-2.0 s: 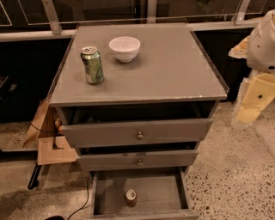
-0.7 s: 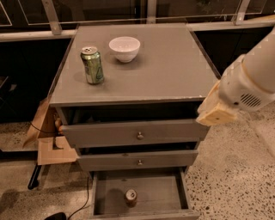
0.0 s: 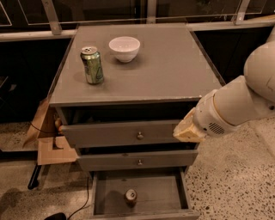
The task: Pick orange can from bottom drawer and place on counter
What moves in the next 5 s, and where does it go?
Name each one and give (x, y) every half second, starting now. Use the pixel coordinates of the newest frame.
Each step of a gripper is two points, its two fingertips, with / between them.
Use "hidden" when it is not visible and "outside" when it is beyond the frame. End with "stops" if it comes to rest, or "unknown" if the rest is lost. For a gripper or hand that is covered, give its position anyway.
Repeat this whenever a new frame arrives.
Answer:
robot gripper: (174, 135)/(175, 130) (173, 138)/(175, 133) (170, 151)/(172, 147) (162, 165)/(163, 161) (158, 173)/(159, 169) (157, 177)/(158, 173) (155, 190)/(156, 186) (152, 200)/(153, 196) (151, 203)/(152, 199) (149, 203)/(150, 199) (144, 202)/(145, 199)

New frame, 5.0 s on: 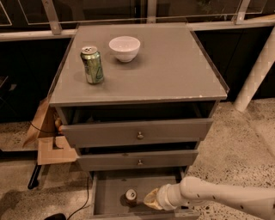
orange can: (131, 198) (131, 198) (131, 198) (131, 198) (131, 198) (131, 198) (131, 198) (131, 197) (131, 196) (133, 195) (135, 191)
robot gripper: (144, 202)/(145, 199) (139, 209)/(142, 193) (135, 213)/(140, 187) (133, 210)/(138, 186) (131, 208)/(138, 184) (128, 208)/(137, 183) (125, 209)/(133, 184) (126, 203)/(131, 188) (126, 201)/(130, 189) (128, 200)/(131, 188) (130, 196)/(133, 184)

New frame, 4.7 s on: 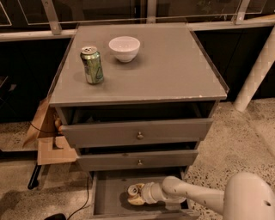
orange can: (133, 195) (137, 189) (140, 184) (142, 179) (143, 175) (150, 167) (152, 161) (154, 155) (156, 141) (157, 124) (157, 110)
robot gripper: (128, 200)/(131, 187) (131, 195)/(134, 182) (134, 189)/(137, 177) (136, 185)/(139, 172) (137, 181)/(140, 168) (142, 173)/(146, 158) (145, 167)/(148, 152) (145, 161)/(150, 146) (145, 146)/(151, 131) (145, 130)/(151, 114) (145, 115)/(151, 100)

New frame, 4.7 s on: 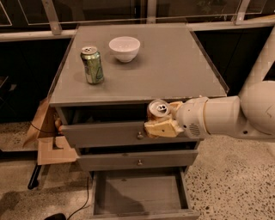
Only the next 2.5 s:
orange can: (157, 119) (156, 106) (156, 94) (156, 84) (157, 79) (158, 75)
robot gripper: (145, 125)/(151, 108) (144, 111)/(150, 96) (144, 97)/(149, 84) (144, 86)/(149, 75) (146, 80)/(151, 70) (147, 74)/(152, 65)

